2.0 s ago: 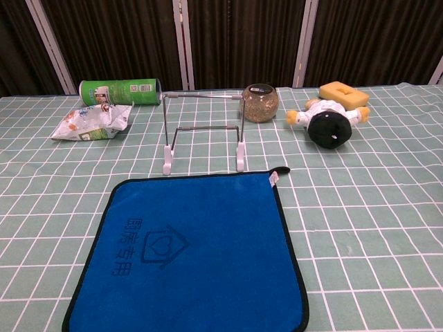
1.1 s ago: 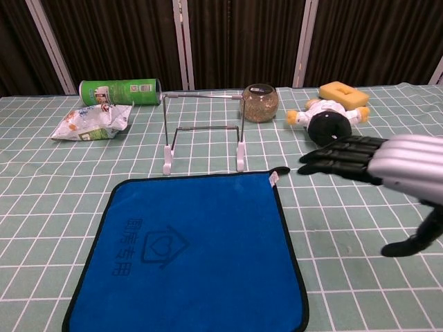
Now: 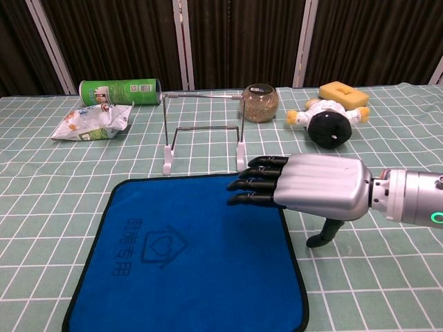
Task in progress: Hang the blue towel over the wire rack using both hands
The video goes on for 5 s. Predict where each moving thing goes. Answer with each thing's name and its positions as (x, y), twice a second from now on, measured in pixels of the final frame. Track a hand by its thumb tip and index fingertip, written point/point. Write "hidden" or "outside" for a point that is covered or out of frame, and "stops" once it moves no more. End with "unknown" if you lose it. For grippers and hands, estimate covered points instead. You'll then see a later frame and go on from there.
left robot hand: outside outside outside outside outside (14, 229)/(64, 178) (64, 243)/(104, 214) (81, 250)/(120, 222) (97, 251)/(134, 226) (106, 243)/(137, 225) (107, 226)/(127, 217)
right robot hand: (308, 243)/(228, 203) (293, 241)/(215, 199) (274, 235)/(205, 194) (257, 230)/(222, 215) (256, 230)/(247, 226) (257, 225)/(249, 222) (260, 223)/(250, 219) (261, 221)/(252, 217) (260, 221)/(252, 216) (259, 219)/(250, 214) (258, 213)/(248, 208)

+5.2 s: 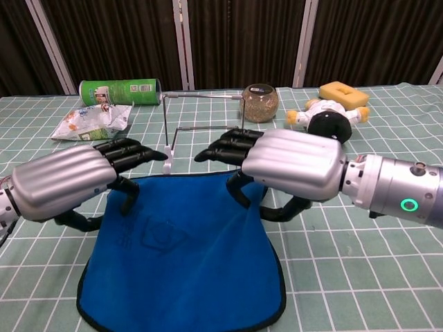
blue towel: (184, 249) (190, 166) (179, 83) (182, 47) (192, 83) (192, 111) (193, 117) (193, 119) (192, 127) stops
left robot hand: (107, 221)/(124, 214) (109, 121)/(128, 106) (113, 30)/(132, 12) outside (127, 44)/(138, 30) (118, 81)/(129, 69) (117, 94)/(128, 81) (118, 98)/(130, 85) (109, 108)/(123, 87) (83, 120)/(92, 78) (9, 120)/(18, 36)
right robot hand: (258, 212)/(248, 206) (250, 106)/(234, 95) (233, 30)/(217, 14) outside (251, 38)/(239, 27) (262, 74)/(251, 64) (265, 81)/(254, 71) (266, 82)/(255, 70) (273, 94)/(256, 75) (296, 106)/(266, 70) (383, 114)/(339, 30)

